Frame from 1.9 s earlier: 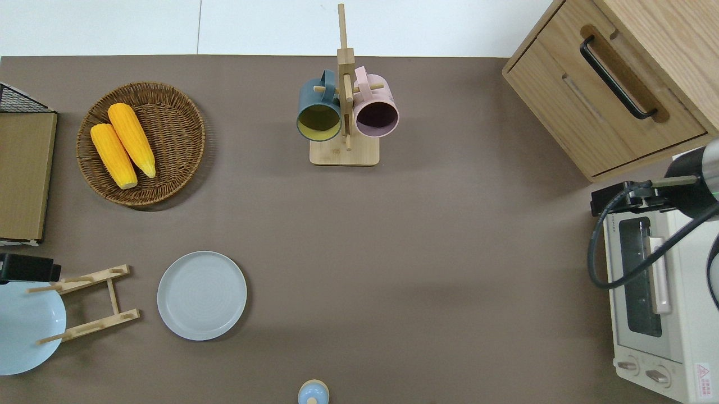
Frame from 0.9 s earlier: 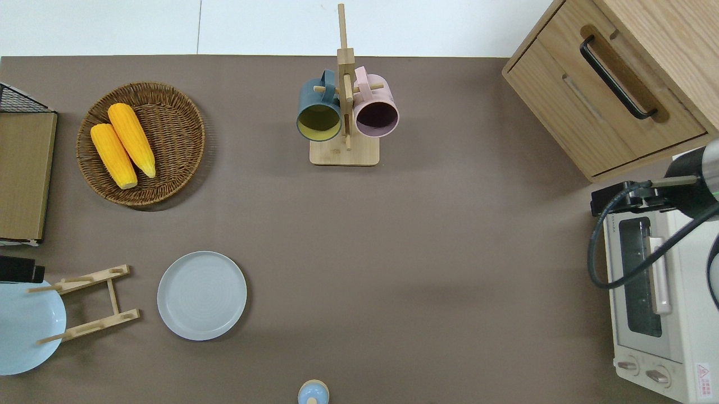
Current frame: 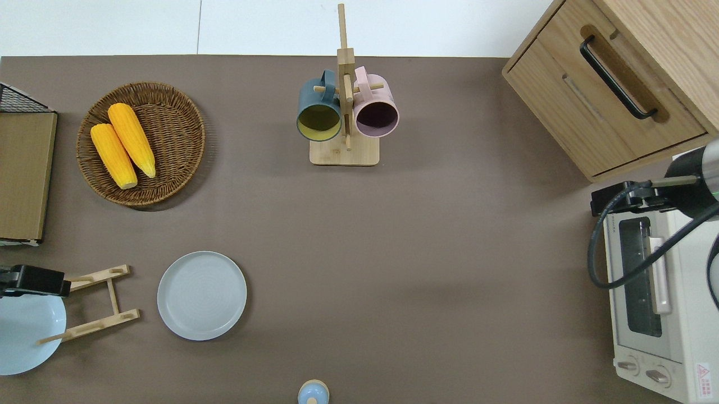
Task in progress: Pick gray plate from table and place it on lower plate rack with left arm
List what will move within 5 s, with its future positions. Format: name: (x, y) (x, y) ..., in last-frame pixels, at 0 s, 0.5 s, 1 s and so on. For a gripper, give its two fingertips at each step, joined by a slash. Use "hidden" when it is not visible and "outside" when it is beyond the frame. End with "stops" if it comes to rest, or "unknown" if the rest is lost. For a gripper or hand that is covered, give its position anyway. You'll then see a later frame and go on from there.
gray plate: (202, 295) (202, 295) (202, 295) (202, 295) (202, 295) (202, 295) (203, 296) (204, 296) (203, 300) (202, 306) (200, 313)
robot's left gripper: (66, 291)/(5, 293) (102, 299)/(48, 300) (134, 303)/(85, 303) (159, 306)/(114, 305) (175, 310)/(133, 309) (187, 308)/(146, 306) (193, 306)/(153, 304) (189, 304)/(160, 303) (176, 303)/(173, 303) (176, 304)/(173, 304) (167, 312)/(164, 312)

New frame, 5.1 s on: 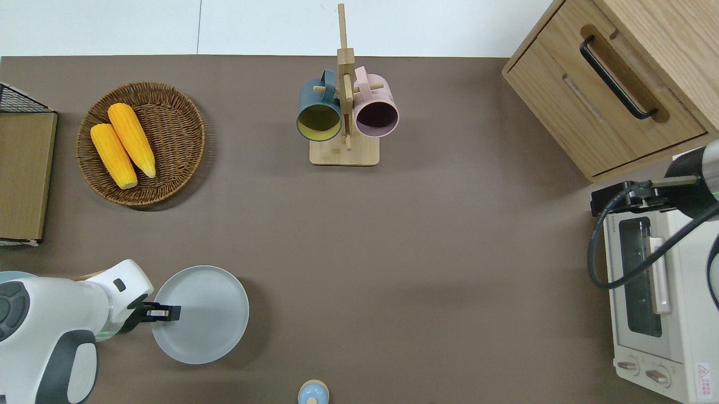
gray plate: (200, 314) (161, 318) (121, 322) (81, 321) (58, 323) (49, 324) (53, 320) (59, 315) (65, 311) (71, 309) (78, 307)
robot's left gripper: (162, 313)/(159, 312) (128, 315)/(124, 315) (77, 321)/(73, 321) (33, 321)/(28, 321) outside outside outside (6, 339)/(2, 341) (3, 334)/outside (17, 333)/(14, 335) (25, 331)/(22, 333)

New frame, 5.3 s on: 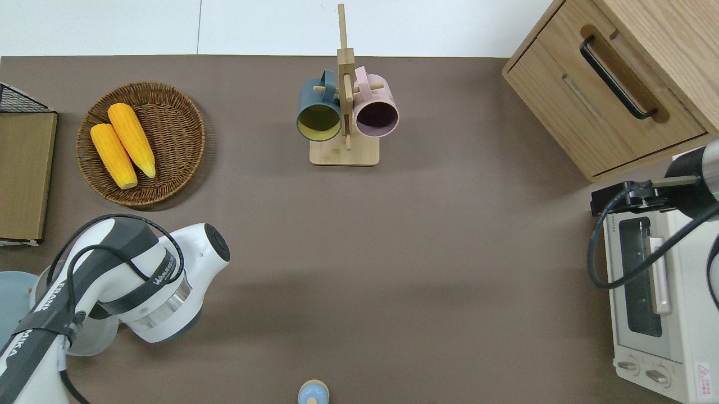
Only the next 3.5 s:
robot's left gripper: (29, 330)/(25, 331) (36, 318)/(3, 331) (43, 310)/outside (29, 290)/outside (43, 269)/outside (83, 250)/(4, 262) (81, 240)/(10, 246) (57, 248)/outside

